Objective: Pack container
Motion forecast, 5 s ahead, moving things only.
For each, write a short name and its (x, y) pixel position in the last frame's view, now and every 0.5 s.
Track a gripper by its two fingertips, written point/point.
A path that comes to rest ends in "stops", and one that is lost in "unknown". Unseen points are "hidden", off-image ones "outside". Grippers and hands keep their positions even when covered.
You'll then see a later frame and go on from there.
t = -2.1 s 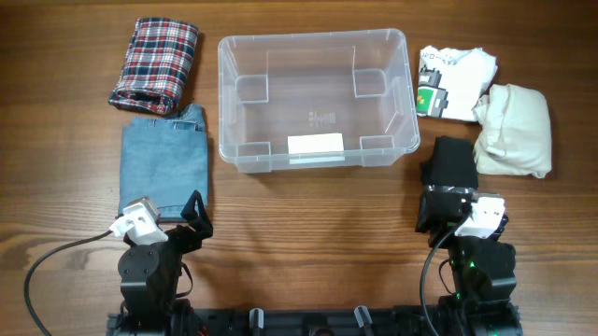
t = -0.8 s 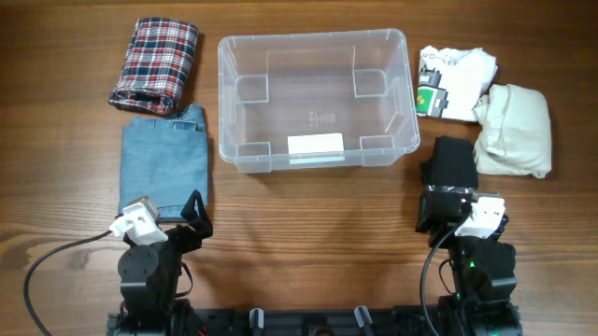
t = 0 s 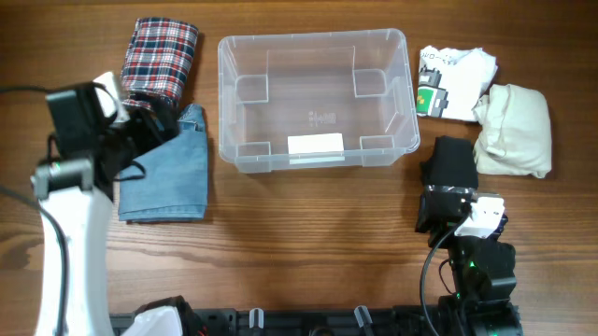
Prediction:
folded blue jeans: (164, 166) (164, 166) (173, 164) (190, 137) (250, 72) (342, 90) (345, 108) stops
robot's left gripper: (134, 131)/(179, 112) (107, 179)/(136, 152) (152, 166)/(158, 161) (143, 128)/(145, 126) (245, 60)/(247, 59) (336, 83)/(338, 81) (304, 109)/(339, 86) (91, 113)/(121, 85) (122, 69)/(154, 56) (156, 128)/(175, 115) (97, 89)/(136, 68)

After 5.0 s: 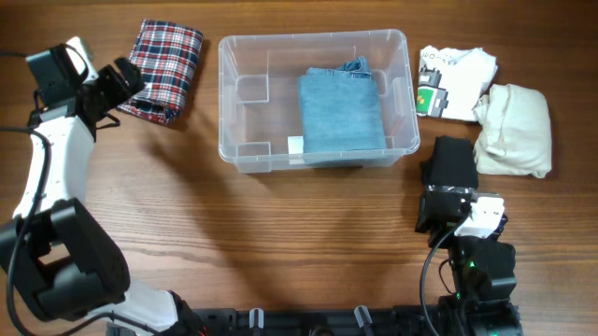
folded plaid cloth: (163, 71) (163, 71) (158, 91) (152, 118) (157, 117) (178, 113) (178, 113) (185, 97) (216, 73) (283, 98) (277, 102)
robot's left gripper: (100, 90)/(138, 69) (120, 97)/(148, 81) (141, 115)/(142, 115) (84, 110)/(115, 88) (116, 143)/(138, 129) (119, 136)/(146, 114) (145, 121)/(173, 111) (160, 126)/(161, 125) (212, 65)/(215, 65) (280, 91)/(282, 90) (245, 78)/(260, 74)

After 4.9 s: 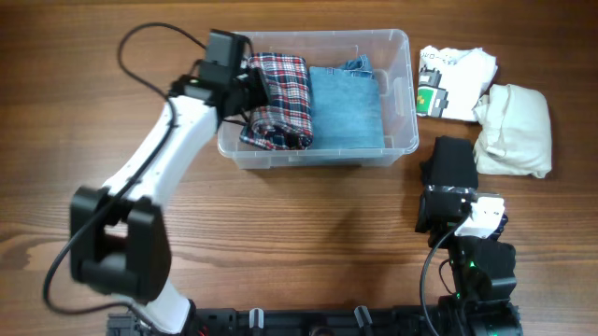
folded cream cloth: (514, 131) (514, 131) (514, 131) (514, 131) (514, 131) (514, 131) (509, 116) (468, 53) (278, 74) (274, 89) (274, 92)
robot's left gripper: (252, 92)/(270, 86) (277, 100)/(291, 98) (249, 59)/(288, 56) (110, 118)/(164, 92) stops
robot's right gripper: (426, 195)/(474, 198) (426, 195)/(474, 198) (426, 194)/(474, 198) (412, 184)/(450, 188) (466, 96)/(497, 122) (550, 128)/(569, 161) (519, 137)/(523, 144) (480, 56)/(484, 55) (293, 77)/(298, 81) (299, 70)/(318, 80) (485, 91)/(510, 115)

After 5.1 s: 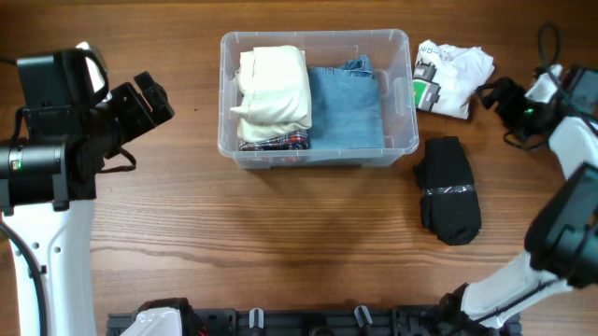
white printed t-shirt: (451, 79) (455, 57) (462, 19) (344, 65) (347, 87) (350, 104) stops
black taped garment roll: (450, 190) (450, 190) (450, 190) (450, 190) (450, 190) (449, 190) (439, 190) (437, 169) (412, 90) (365, 67) (346, 85)
robot's right gripper: (474, 93)/(496, 116) (445, 98)/(446, 99) (466, 36)/(467, 37) (334, 80)/(335, 80) (360, 109)/(377, 109) (429, 106)/(466, 121) (443, 176)/(473, 202) (444, 168)/(446, 170) (412, 94)/(414, 93) (384, 53)/(386, 55) (347, 80)/(365, 88)

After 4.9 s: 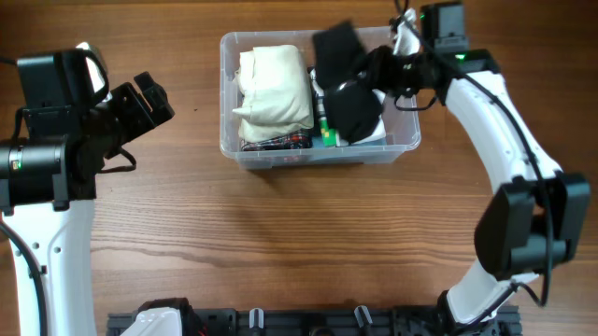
robot's left gripper: (109, 119)/(162, 93) (109, 119)/(162, 93) (109, 119)/(162, 93) (109, 119)/(162, 93) (109, 119)/(162, 93) (109, 119)/(162, 93) (109, 119)/(162, 93) (109, 119)/(162, 93) (106, 172)/(161, 152) (166, 201)/(208, 192) (166, 200)/(207, 192)
robot's right gripper: (349, 75)/(362, 81) (385, 45)/(386, 45) (330, 101)/(341, 101) (375, 117)/(430, 100) (504, 144)/(586, 144) (457, 193)/(512, 202) (435, 205)/(481, 217) stops

